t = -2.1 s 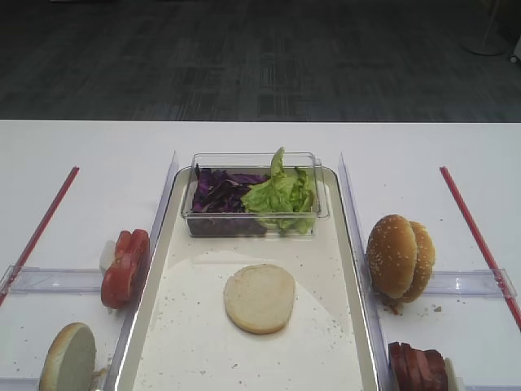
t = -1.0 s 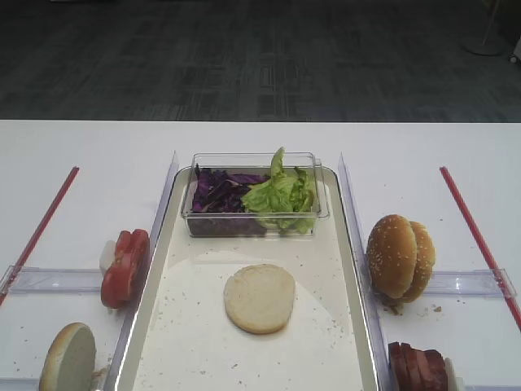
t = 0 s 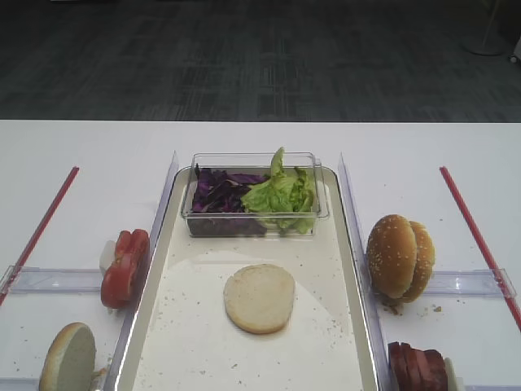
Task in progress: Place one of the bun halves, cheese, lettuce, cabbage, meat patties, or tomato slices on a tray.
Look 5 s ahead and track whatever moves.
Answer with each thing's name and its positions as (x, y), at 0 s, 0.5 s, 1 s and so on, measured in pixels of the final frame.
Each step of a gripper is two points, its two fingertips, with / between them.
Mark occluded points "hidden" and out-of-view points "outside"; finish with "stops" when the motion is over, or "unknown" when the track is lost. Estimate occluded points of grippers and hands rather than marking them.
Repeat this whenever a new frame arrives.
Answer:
black robot gripper: outside outside outside outside outside (471, 182)/(519, 184) (447, 178)/(506, 179) (423, 179)/(485, 179) (395, 180)/(460, 179) (329, 187)/(392, 180) (263, 194)/(324, 182)

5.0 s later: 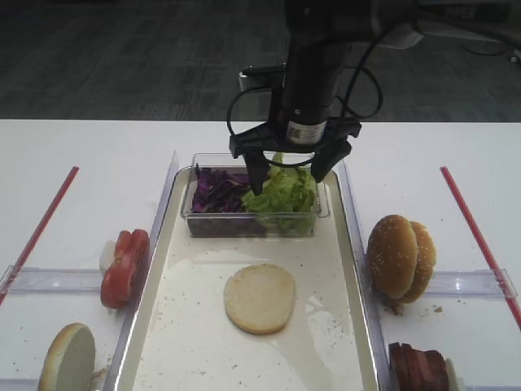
green lettuce leaf: (272, 195) (272, 195) (272, 195) (272, 196) (271, 200) (270, 200) (269, 186) (269, 173) (271, 168) (260, 164) (279, 185)
black robot gripper: (257, 195)/(318, 182) (253, 189)/(312, 177) (254, 197)/(304, 185) (255, 203)/(296, 194) (265, 211)/(286, 205) (273, 209)/(278, 207) (274, 190)/(278, 189) (274, 174)/(279, 173) (275, 167)/(280, 166) (266, 162)/(271, 160) (283, 184)/(288, 183)

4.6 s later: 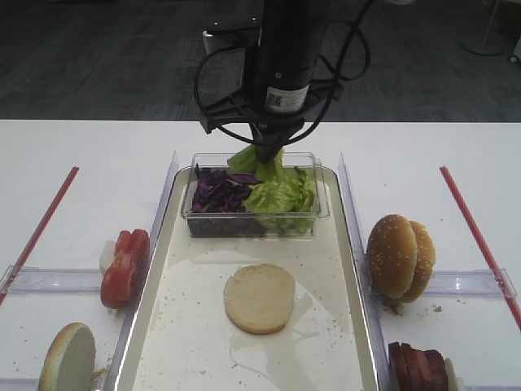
green lettuce leaf: (256, 163) (285, 190) (293, 224) (291, 258) (265, 291) (260, 292) stops
black robot gripper: (263, 161)/(268, 160) (288, 190)/(294, 189) (301, 225)/(306, 224) (300, 260)/(306, 258) (266, 292)/(272, 290) (254, 294)/(260, 292) (248, 296)/(270, 287) (231, 306)/(289, 278) (217, 270)/(286, 237) (244, 222)/(313, 200) (333, 182)/(404, 171)

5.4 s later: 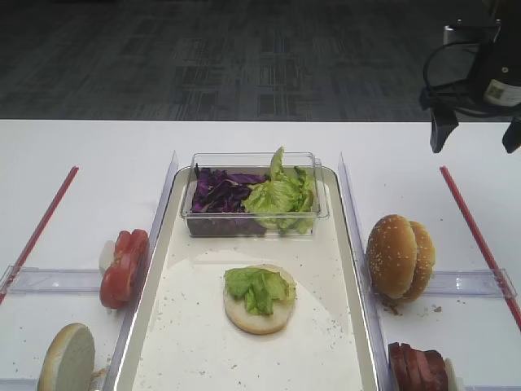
black robot gripper: (436, 152)/(510, 152) (446, 167)/(516, 168) (473, 220)/(519, 222) (502, 259)/(519, 262) outside outside outside outside outside outside outside

